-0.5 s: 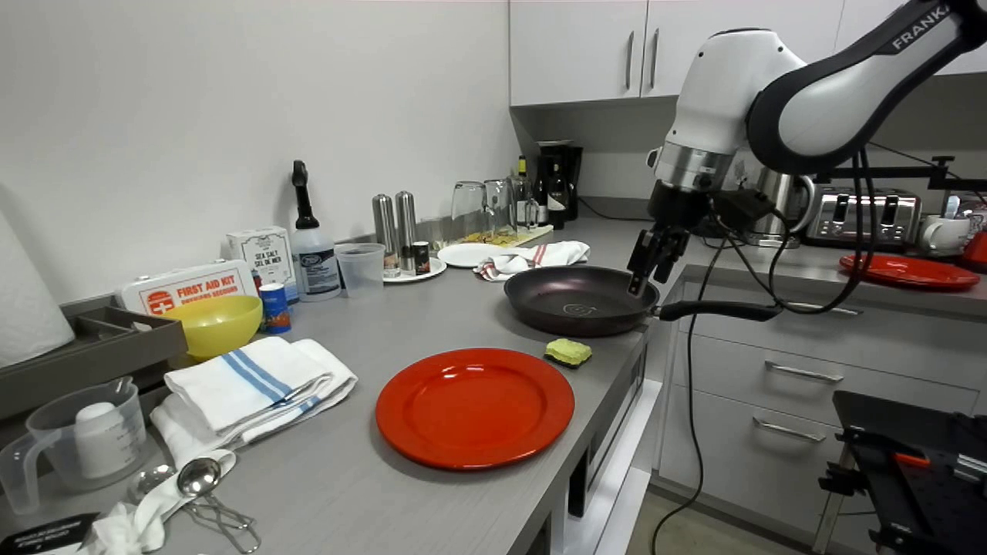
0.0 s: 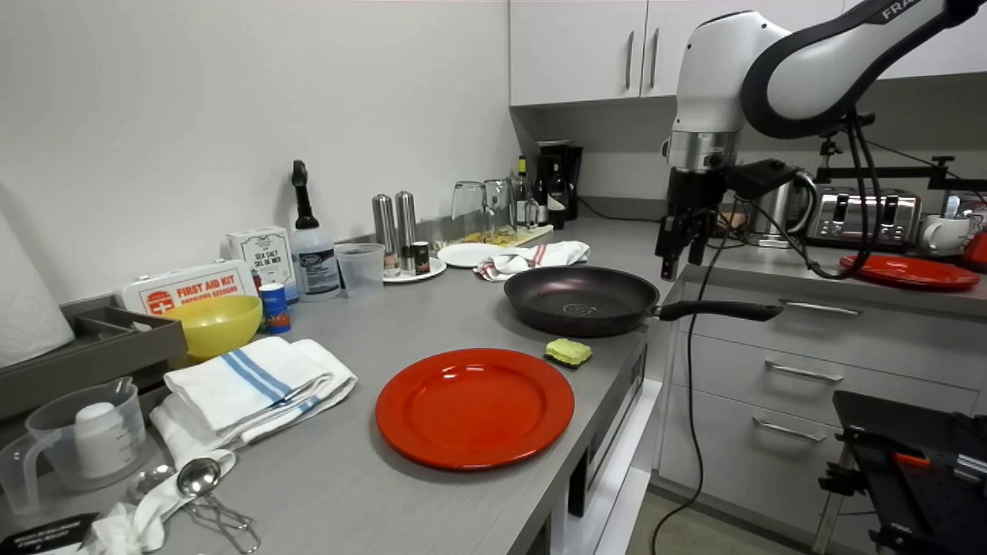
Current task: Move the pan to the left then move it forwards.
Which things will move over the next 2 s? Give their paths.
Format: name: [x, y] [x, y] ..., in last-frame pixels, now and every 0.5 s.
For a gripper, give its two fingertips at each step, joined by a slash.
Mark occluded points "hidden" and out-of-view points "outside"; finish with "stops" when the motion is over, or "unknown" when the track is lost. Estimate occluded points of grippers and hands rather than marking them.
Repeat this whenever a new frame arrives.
gripper: [693, 264]/[667, 280] [710, 266]/[687, 285] [717, 279]/[694, 298] [725, 292]/[693, 307] [722, 292]/[689, 304]

